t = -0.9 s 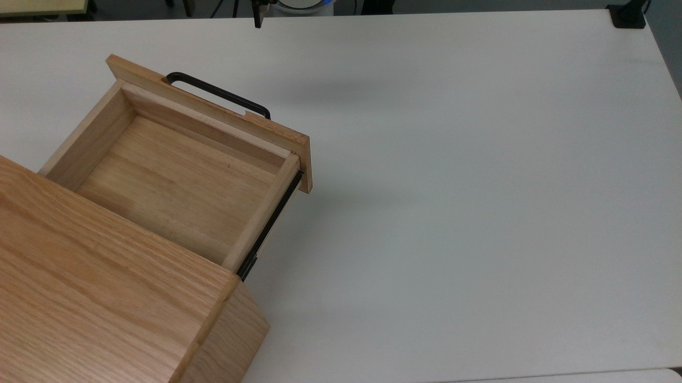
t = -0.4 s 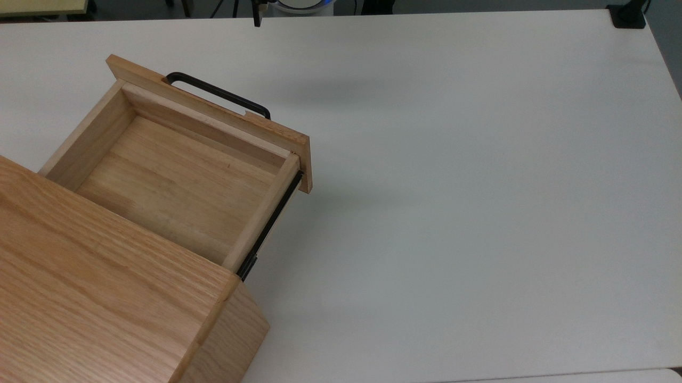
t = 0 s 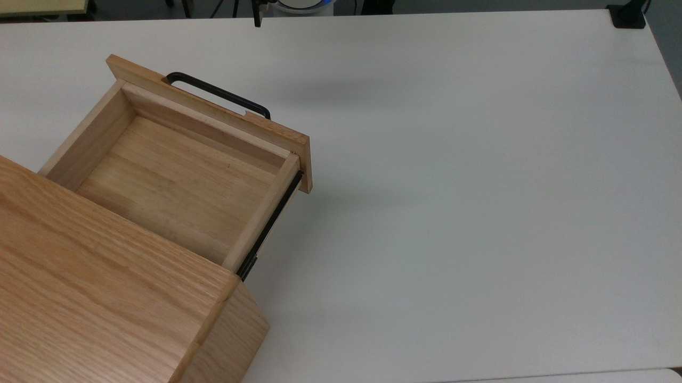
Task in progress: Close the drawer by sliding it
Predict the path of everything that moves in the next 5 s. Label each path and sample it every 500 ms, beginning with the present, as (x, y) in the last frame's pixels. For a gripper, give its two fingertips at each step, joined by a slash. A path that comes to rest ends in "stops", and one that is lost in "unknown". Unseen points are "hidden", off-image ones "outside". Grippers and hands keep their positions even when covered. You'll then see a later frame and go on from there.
wooden drawer with black handle: (170, 177) (170, 177) (165, 184) (145, 211) (113, 254) (84, 295) stops
gripper: (194, 16)/(256, 24) (239, 58)/(246, 60) (239, 101)/(239, 101) (223, 127)/(223, 127) (169, 165)/(170, 165) (137, 196)/(137, 196) (135, 200)/(135, 200) (169, 157)/(169, 157) (221, 94)/(221, 94) (261, 42)/(261, 42) (246, 34)/(249, 34)

